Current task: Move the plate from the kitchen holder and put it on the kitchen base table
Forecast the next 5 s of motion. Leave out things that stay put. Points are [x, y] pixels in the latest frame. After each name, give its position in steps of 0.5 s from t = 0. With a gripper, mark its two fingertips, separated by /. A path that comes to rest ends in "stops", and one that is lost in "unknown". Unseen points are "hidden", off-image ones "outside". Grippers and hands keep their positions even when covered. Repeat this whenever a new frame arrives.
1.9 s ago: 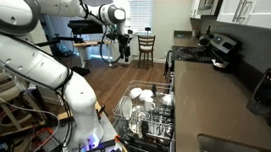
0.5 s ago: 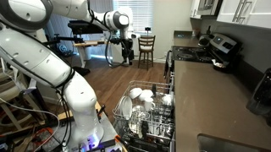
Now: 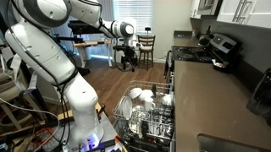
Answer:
gripper: [133, 72]/[125, 70] [133, 76]/[125, 74] [134, 77]/[125, 76] [134, 87]/[125, 85] [136, 95]/[127, 92] [136, 99]/[127, 96] [136, 99]/[127, 97] [135, 100]/[126, 98] [135, 99]/[126, 98] [134, 100]/[124, 98] [133, 101]/[124, 99]

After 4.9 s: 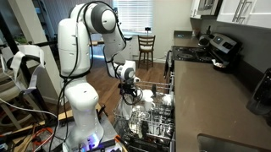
white plate: [127, 108] [127, 108] [127, 108] [127, 108] [128, 108] [128, 108] [128, 108] [128, 107] [129, 105] [129, 103] [132, 99]
gripper: [133, 101]/[124, 99] [134, 101]/[124, 99] [135, 101]/[125, 100] [135, 101]/[126, 100] [134, 103]/[125, 102] [131, 104]/[127, 104] [129, 104]/[128, 104] [129, 104]/[128, 104] [130, 102]/[129, 101] [131, 98]/[130, 97] [132, 93]/[131, 93]

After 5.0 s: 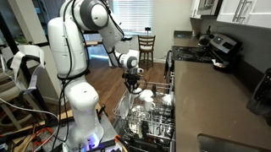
white plate: [132, 99] [136, 94] [140, 91] [143, 89] [146, 87] [147, 87] [149, 86] [152, 85] [156, 84] [155, 81] [154, 79]
gripper: [132, 93]/[131, 93] [136, 89]/[135, 88] [139, 86]/[137, 86] [141, 83]/[140, 83] [144, 81]/[143, 82] [145, 82]/[143, 82] [145, 83]/[144, 83] [148, 81]/[147, 82] [151, 80]/[150, 81] [150, 78]/[149, 79] [148, 76]/[147, 77]

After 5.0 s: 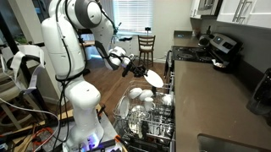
white plate: [154, 79] [157, 79] [162, 80] [162, 79] [162, 77] [163, 75] [164, 74] [165, 76] [167, 77] [169, 77] [172, 78]
gripper: [148, 76]/[147, 77] [151, 77]/[150, 78] [156, 77]/[155, 78] [156, 76]/[155, 78] [156, 74]/[155, 75] [156, 72]/[155, 73] [157, 71]/[157, 72] [158, 74]/[157, 75] [160, 74]/[159, 75] [163, 74]/[162, 75] [165, 75]/[164, 76]

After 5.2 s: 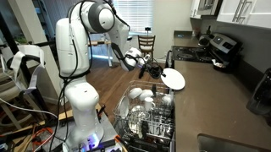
white plate: [173, 79] [175, 81] [178, 82] [179, 82] [180, 83] [181, 83] [182, 83] [183, 84] stops
gripper: [166, 76]/[165, 77] [169, 78]/[168, 79] [171, 79]/[170, 80] [173, 79]/[172, 80] [174, 80]/[173, 81] [174, 80]/[173, 81] [175, 80]/[174, 81] [177, 81]/[176, 82] [176, 81]/[176, 82] [176, 83]/[175, 84] [176, 83]/[175, 85]

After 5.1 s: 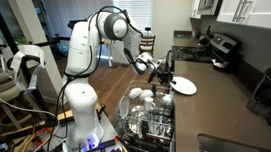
gripper: [176, 83]/[174, 85] [176, 84]/[176, 84] [178, 84]/[177, 85] [178, 84]/[176, 86] [178, 85]/[176, 87] [176, 85]/[174, 87] [175, 84]/[174, 85] [175, 83]/[172, 86] [175, 81]/[170, 86] [172, 76]/[166, 82] [166, 76]/[159, 82]

